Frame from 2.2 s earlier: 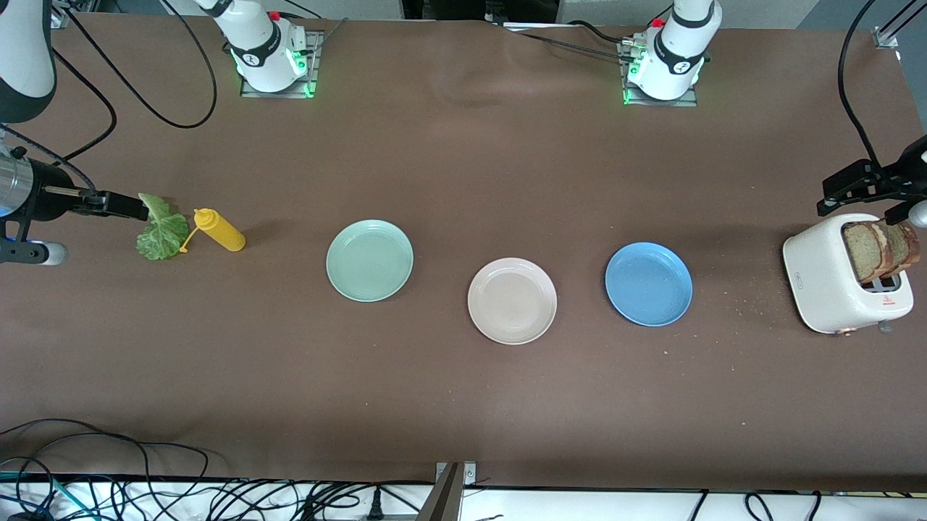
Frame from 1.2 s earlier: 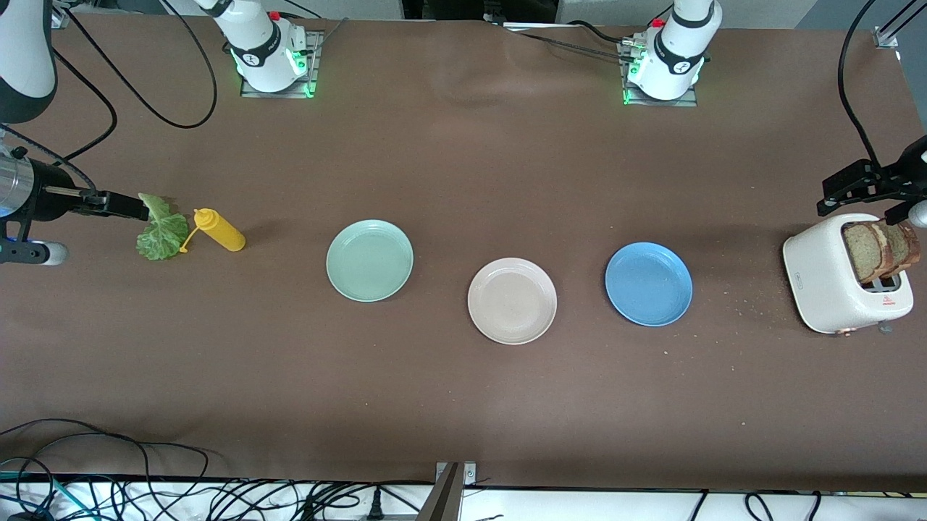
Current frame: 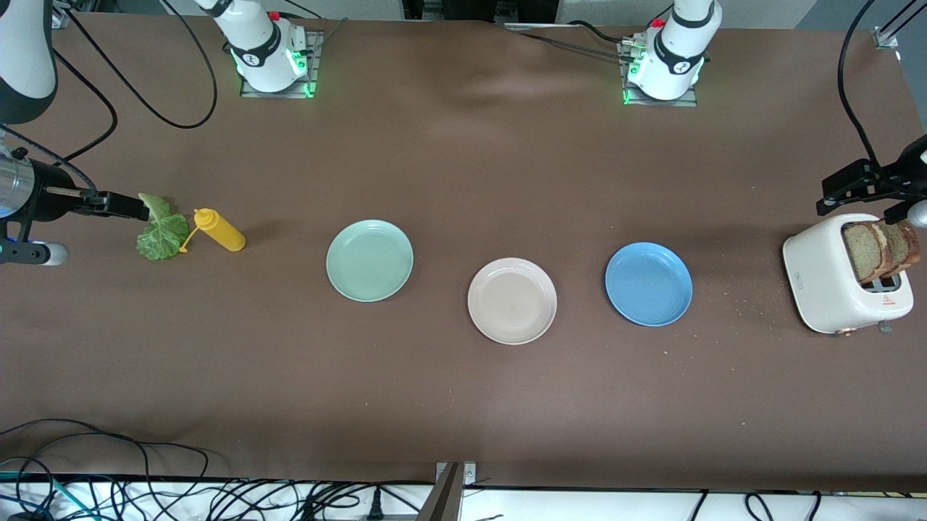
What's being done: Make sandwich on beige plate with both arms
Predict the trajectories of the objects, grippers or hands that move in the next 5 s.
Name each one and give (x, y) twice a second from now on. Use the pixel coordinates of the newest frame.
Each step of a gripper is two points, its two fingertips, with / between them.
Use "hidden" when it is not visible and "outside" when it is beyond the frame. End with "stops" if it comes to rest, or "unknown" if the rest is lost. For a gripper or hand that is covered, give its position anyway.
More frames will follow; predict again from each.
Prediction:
robot's left gripper: (821, 209)/(884, 217) (819, 209)/(882, 217) (819, 209)/(882, 217) (819, 209)/(881, 217) (815, 214)/(875, 222) (811, 220)/(870, 227) (816, 220)/(876, 227) (815, 219)/(875, 226) (814, 218)/(874, 226) (815, 218)/(875, 225) (814, 232)/(871, 237)

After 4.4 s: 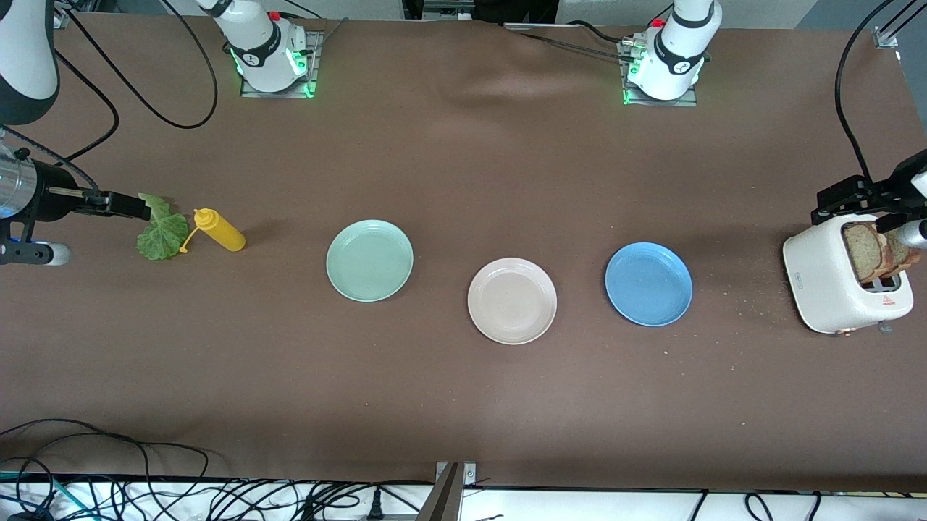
bread slice: (865, 253) (865, 253) (865, 253) (865, 253) (865, 253) (865, 254) (866, 255) (866, 256) (810, 266) (731, 272) (635, 269)
robot's left gripper: (815, 218)/(875, 225) (814, 229)/(872, 235) (833, 248)/(884, 247) (857, 247)/(911, 245) (867, 259)/(924, 260) (848, 252)/(899, 253) (858, 236)/(890, 235) (870, 238)/(877, 238) (839, 247)/(844, 248) (754, 249)/(758, 250) (654, 244)/(656, 245)

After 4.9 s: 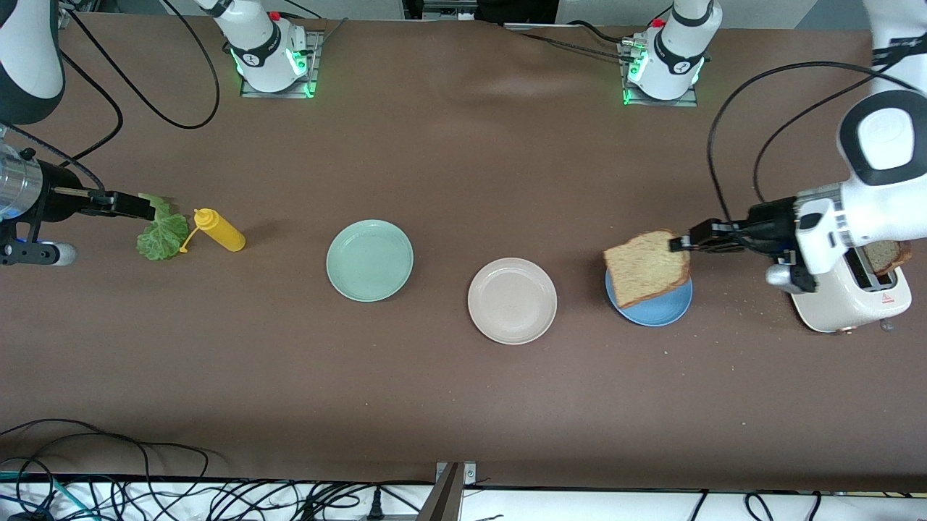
bread slice: (646, 268) (554, 280) (523, 298) (510, 301) (501, 301) (506, 302) (511, 302) stops
robot's left gripper: (667, 245)/(669, 246) (575, 259)/(577, 259) (538, 278)/(540, 279) (523, 282)/(525, 282) (513, 282)/(516, 282) (515, 283)/(527, 284) (553, 287)/(583, 295) (623, 271)/(659, 282) (670, 250)/(705, 257) (725, 227)/(770, 242) (757, 199)/(807, 217)
robot's right gripper: (97, 210)/(150, 214) (97, 210)/(150, 214) (98, 210)/(150, 215) (98, 210)/(150, 215) (95, 210)/(148, 215) (82, 212)/(133, 216) (67, 215)/(118, 215) (87, 227)/(131, 218) (113, 230)/(149, 214) (137, 220)/(169, 202) (141, 223)/(171, 206)

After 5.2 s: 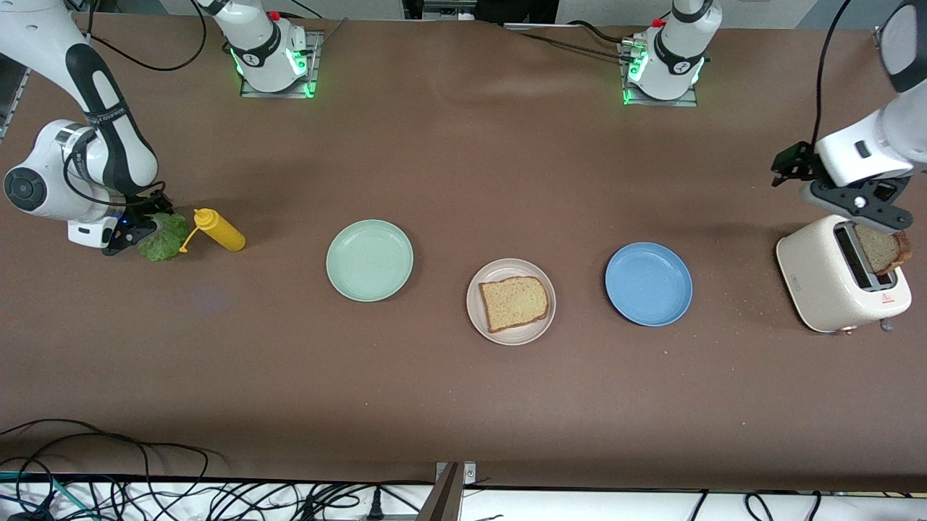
green lettuce leaf: (162, 233) (157, 240) (121, 251) (153, 257) (299, 253) (420, 251) (510, 254) (516, 274) (521, 293) (519, 300) (520, 307)
robot's left gripper: (779, 181)/(831, 203) (820, 171)/(882, 193) (833, 167)/(894, 191) (818, 183)/(878, 209) (825, 187)/(887, 213) stops
robot's right gripper: (149, 220)/(168, 210) (154, 219)/(156, 218) (110, 223)/(112, 222) (140, 232)/(142, 230) (308, 219)/(311, 217) (435, 230)/(437, 228) (485, 250)/(486, 248) (488, 272)/(489, 270) (498, 289)/(498, 287) (496, 298)/(496, 296) (492, 307)/(501, 287)

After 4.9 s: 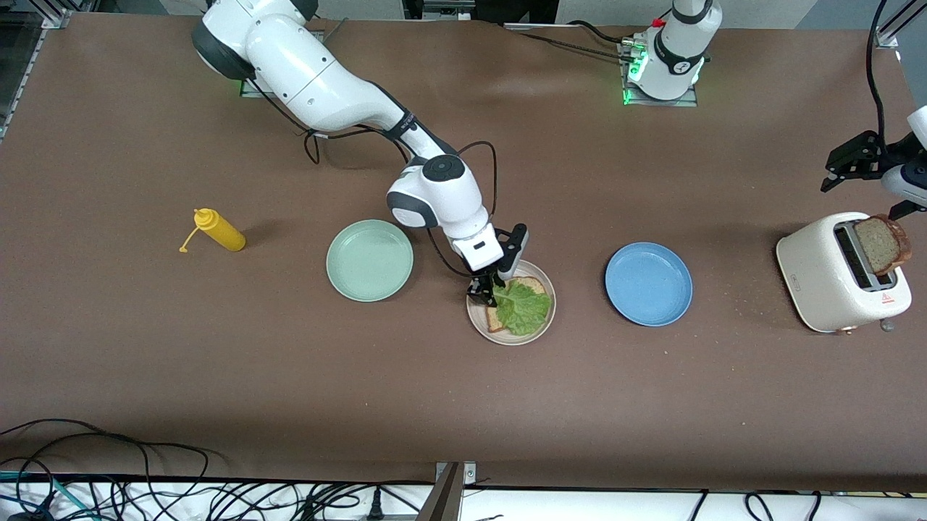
robot's right gripper: (493, 306)/(501, 289) (487, 315)/(504, 284) (436, 302)/(469, 270) (260, 260)/(313, 236) (113, 234)/(169, 211) (93, 236)/(133, 206) (149, 227)/(170, 191) (182, 237)/(196, 201) (203, 243)/(215, 208) (214, 248)/(225, 212) (233, 248)/(237, 229)

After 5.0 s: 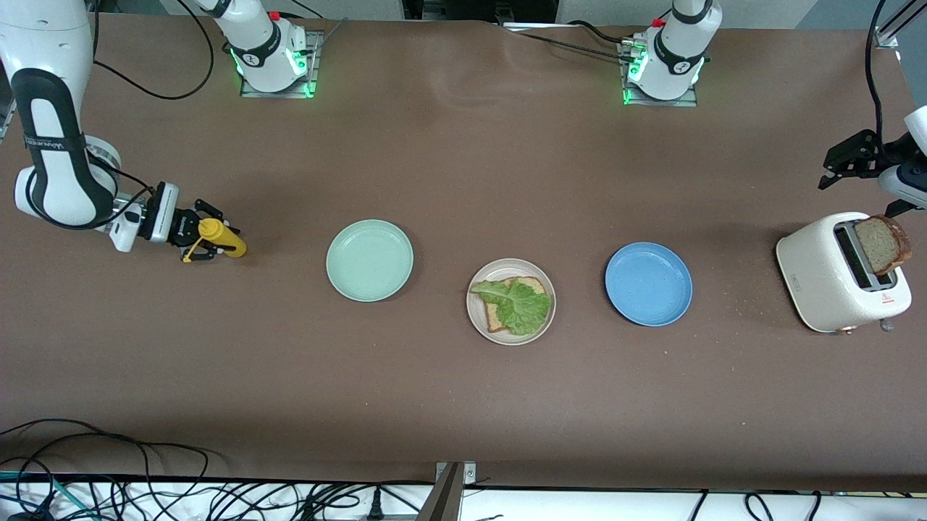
yellow mustard bottle: (222, 237) (252, 260) (311, 261) (376, 257) (431, 250) (451, 256) (446, 267) (442, 269) (407, 268) (309, 269) (223, 271)
robot's right gripper: (235, 249)/(238, 232) (264, 267)/(265, 256) (302, 273)/(303, 266) (379, 257)/(381, 251) (431, 256)/(433, 251) (443, 268)/(444, 264) (435, 277)/(436, 274) (436, 281)/(437, 277) (406, 274)/(409, 269) (299, 275)/(304, 269) (233, 266)/(235, 260)

